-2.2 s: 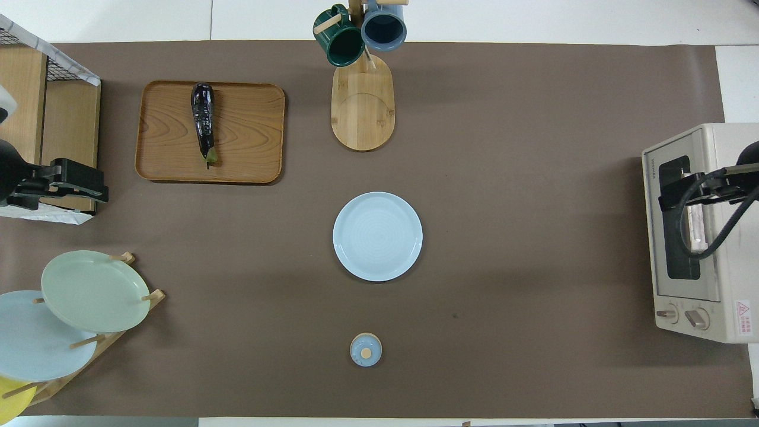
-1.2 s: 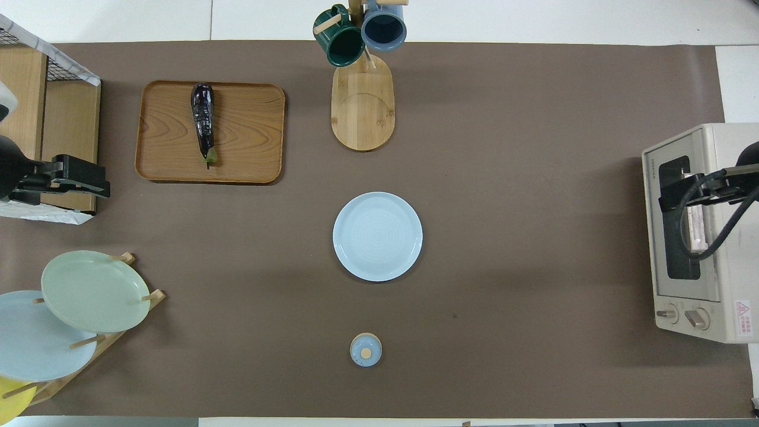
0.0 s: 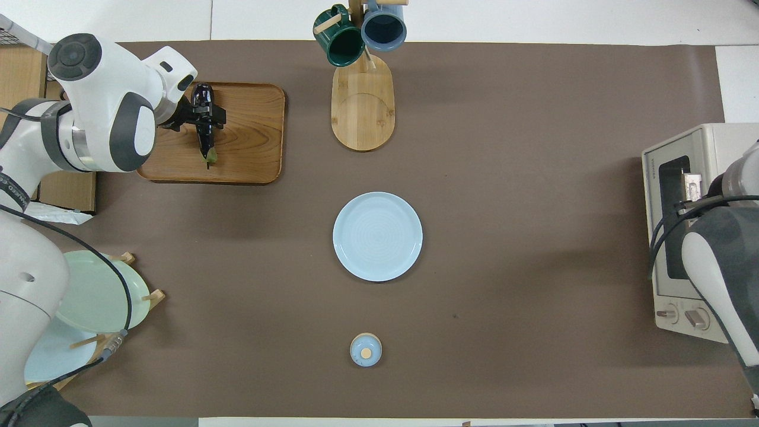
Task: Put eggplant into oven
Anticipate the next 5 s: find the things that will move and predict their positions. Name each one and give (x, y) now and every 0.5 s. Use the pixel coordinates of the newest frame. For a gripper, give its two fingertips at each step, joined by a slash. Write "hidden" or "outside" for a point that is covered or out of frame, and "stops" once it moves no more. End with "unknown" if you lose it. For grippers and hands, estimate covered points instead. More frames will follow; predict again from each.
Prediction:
dark purple eggplant: (204, 122) (204, 122) (196, 117) (226, 136) (315, 194) (363, 226) (372, 233) stops
oven door with glass window: (682, 216) (682, 216) (651, 218) (622, 220) (615, 222) stops
robot's left gripper: (217, 122)/(177, 125) (220, 132)/(191, 133) (211, 130)/(196, 130) (220, 144)/(202, 148) (343, 209)/(326, 212) (377, 232)/(362, 234) (380, 233)/(361, 235) (343, 206)/(296, 213) (180, 164)/(123, 174) (151, 203)/(92, 209) (144, 197)/(83, 201)
robot's right gripper: (701, 211)/(700, 211) (694, 212)/(693, 212) (619, 209)/(619, 209) (580, 213)/(579, 213) (568, 219)/(567, 220) (545, 218)/(544, 218) (551, 214)/(524, 218) (545, 201)/(502, 213) (436, 220)/(390, 234) (356, 243)/(315, 256) (356, 246)/(329, 254)

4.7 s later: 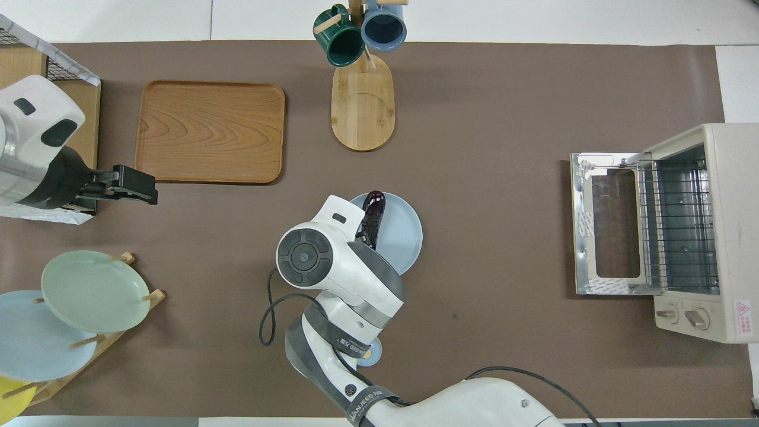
dark purple eggplant: (371, 234) (371, 234) (405, 215) (477, 186) hidden hidden (650, 196) hidden hidden hidden (658, 197)
light blue plate: (377, 236) (379, 235) (405, 217) (474, 187) (624, 193) (669, 198) (666, 201) hidden (671, 204) stops
robot's left gripper: (150, 196)/(91, 202) (143, 203)/(82, 205) (134, 198)/(72, 197) (124, 197)/(62, 197) stops
robot's right gripper: (357, 241)/(320, 253) (352, 249)/(335, 254) (365, 239)/(363, 240) (462, 200)/(461, 201) (606, 213)/(604, 214) (638, 218)/(636, 218) (644, 217)/(619, 227) (575, 202)/(570, 204) (555, 213)/(555, 213) (558, 218)/(557, 219) (568, 217)/(568, 217)

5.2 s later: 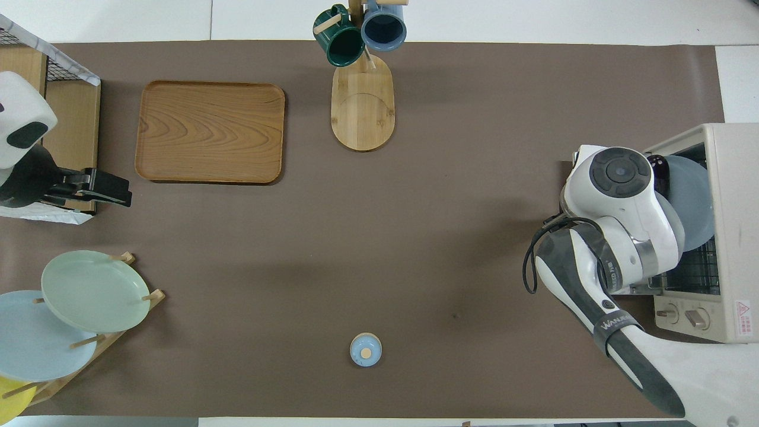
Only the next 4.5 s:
light blue plate: (672, 204) hidden hidden (709, 202) stops
oven door with glass window: (614, 222) (646, 219) (682, 216) stops
robot's right gripper: (570, 216)/(570, 217) (636, 199)/(635, 200) (689, 207)/(687, 207) (727, 179)/(685, 197) (733, 184)/(675, 202) (728, 185)/(670, 204) (733, 189)/(674, 208) (728, 189)/(667, 206) (739, 192)/(677, 207) (739, 191)/(676, 205)

